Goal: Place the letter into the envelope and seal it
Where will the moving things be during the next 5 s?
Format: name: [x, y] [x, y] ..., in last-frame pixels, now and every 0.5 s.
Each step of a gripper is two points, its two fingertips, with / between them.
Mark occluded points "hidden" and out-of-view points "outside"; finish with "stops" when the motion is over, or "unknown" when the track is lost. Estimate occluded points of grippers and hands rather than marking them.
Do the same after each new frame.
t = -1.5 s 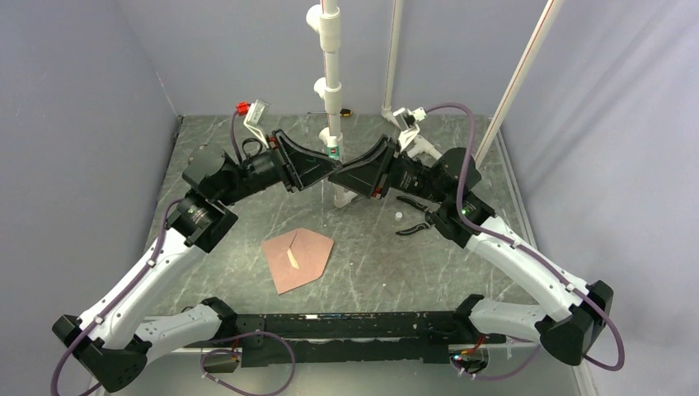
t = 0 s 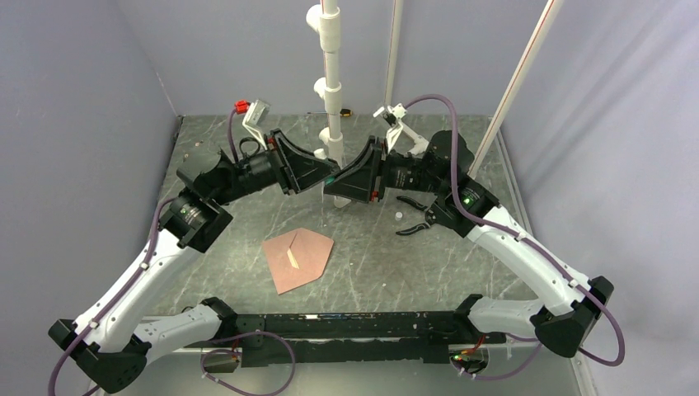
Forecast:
green and white glue stick: [325, 168] [320, 161] [314, 154] [309, 149] [310, 150] [311, 151] [314, 150] [310, 152] [303, 155] stops
robot's left gripper: [338, 164]/[340, 166] [334, 157]/[335, 160] [321, 140]/[323, 142] [321, 140]/[322, 141] [324, 142]/[324, 145] [323, 148]/[324, 153] [324, 140]/[325, 140] [323, 142]/[325, 142] [312, 146]/[313, 146] stops
robot's right gripper: [325, 186]/[326, 182] [328, 183]/[332, 172] [317, 177]/[325, 160] [317, 160]/[318, 155] [324, 154]/[323, 154] [333, 161]/[328, 163] [331, 187]/[346, 165] [303, 194]/[321, 172] [308, 183]/[332, 162] [300, 179]/[320, 159] [311, 168]/[313, 166]

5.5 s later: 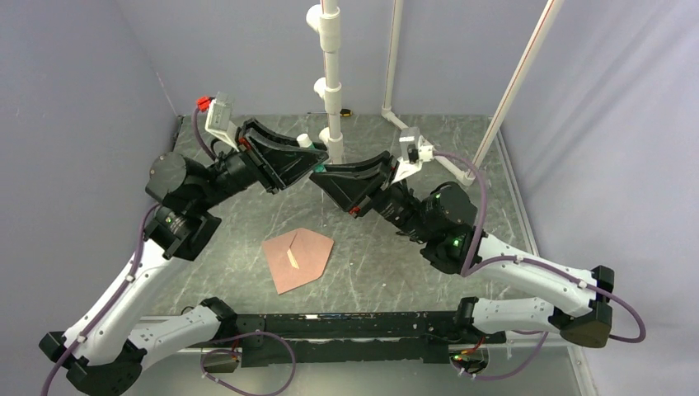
green and white glue stick: [312, 154] [306, 150] [297, 146] [292, 142] [294, 139] [299, 138] [295, 141] [290, 144] [289, 139] [298, 128] [295, 130]
robot's left gripper: [325, 147]/[327, 151] [329, 153]/[329, 160] [302, 132]/[304, 135] [303, 131]/[305, 133] [304, 130]/[306, 133] [308, 128]/[311, 131] [332, 153]/[332, 158] [329, 159]/[327, 166] [303, 123]/[301, 126] stops
robot's right gripper: [314, 169]/[316, 166] [308, 185]/[312, 165] [281, 198]/[310, 164] [287, 158]/[309, 140] [288, 158]/[308, 142] [302, 149]/[307, 144] [323, 173]/[325, 168] [335, 176]/[329, 161] [339, 156]/[366, 112] [305, 158]/[317, 136] [308, 146]/[312, 139]

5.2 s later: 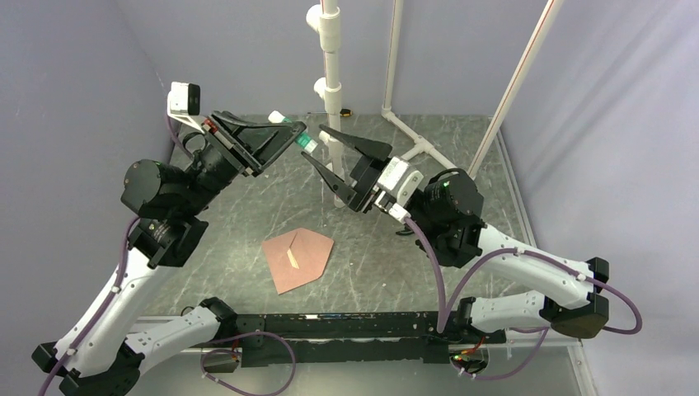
green and white glue stick: [293, 131] [292, 130] [296, 140] [300, 143] [303, 141] [306, 138] [310, 136] [328, 143] [325, 160] [327, 162] [332, 163]
robot's left gripper: [303, 123]/[302, 123] [302, 121]/[300, 122] [308, 129]/[306, 134] [306, 132]/[304, 136] [312, 131]/[311, 133] [317, 131]/[316, 133] [312, 126]/[309, 136] [295, 126]/[302, 131] [322, 140]/[327, 140] [326, 149]/[327, 149] [330, 150]/[330, 150]
robot's right gripper: [302, 151]/[318, 127] [305, 143]/[310, 136] [311, 147]/[315, 141] [301, 163]/[322, 131] [301, 157]/[321, 130] [304, 147]/[314, 135] [310, 142]/[316, 134] [332, 149]/[339, 140] [324, 163]/[329, 155] [325, 165]/[330, 156] [321, 173]/[340, 139]

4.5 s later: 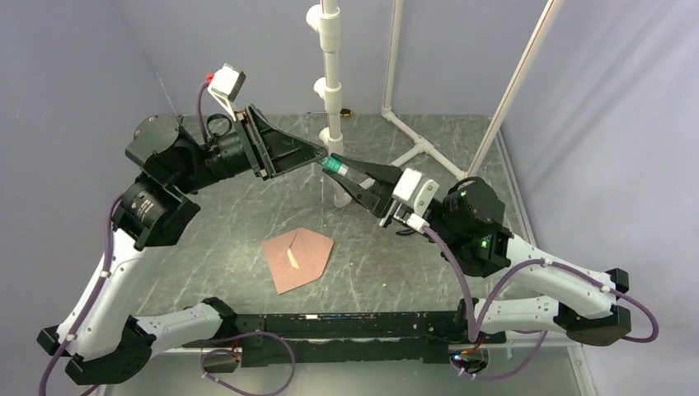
robot's left gripper: [326, 150]/[327, 149] [330, 150]/[330, 149] [329, 145]/[326, 143] [327, 144]/[323, 142] [326, 143]/[323, 141] [325, 144]/[322, 142] [326, 144]/[319, 141] [324, 145]/[307, 140] [325, 145]/[322, 143] stops
robot's right gripper: [325, 165]/[330, 156] [321, 173]/[340, 138] [305, 163]/[319, 135] [306, 163]/[320, 135] [306, 153]/[316, 134] [305, 152]/[314, 134] [306, 150]/[314, 134] [305, 148]/[313, 135] [307, 148]/[314, 135] [310, 150]/[320, 133] [315, 149]/[320, 139]

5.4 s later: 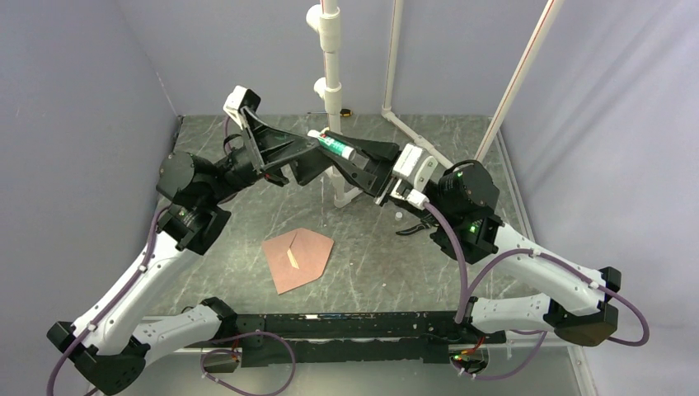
robot's left gripper: [337, 155]/[320, 140] [301, 164]/[308, 154] [265, 227]/[277, 222] [264, 233]/[264, 232] [272, 241]/[272, 241] [273, 247]/[273, 247] stops
robot's right gripper: [318, 144]/[325, 133] [335, 116]/[343, 109] [301, 212]/[307, 207] [291, 250]/[297, 246] [276, 254]/[282, 250] [280, 252]/[286, 249] [280, 259]/[285, 255] [284, 262]/[290, 258] [282, 255]/[288, 252] [282, 268]/[288, 264] [282, 256]/[287, 252]

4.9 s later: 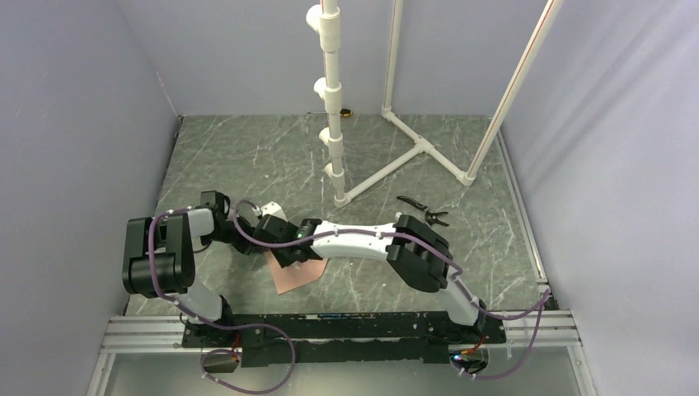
green and white glue stick: hidden hidden hidden hidden hidden [351, 244] [372, 238] [389, 231] [391, 220] [392, 211] [393, 205]
robot's left gripper: [274, 247]/[274, 247] [275, 247]/[275, 247] [275, 247]/[275, 247] [275, 247]/[275, 247] [275, 247]/[275, 247] [266, 233]/[271, 225] [261, 245]/[277, 225] [263, 252]/[279, 232] [264, 253]/[279, 233] [264, 254]/[279, 234] [262, 245]/[270, 236]
robot's right gripper: [283, 258]/[288, 255] [284, 263]/[289, 260] [281, 258]/[286, 254] [282, 261]/[287, 257] [286, 256]/[291, 252] [342, 243]/[348, 242] [375, 236]/[378, 240] [386, 228]/[387, 233] [388, 219]/[390, 224] [390, 219]/[393, 228] [385, 211]/[389, 217]

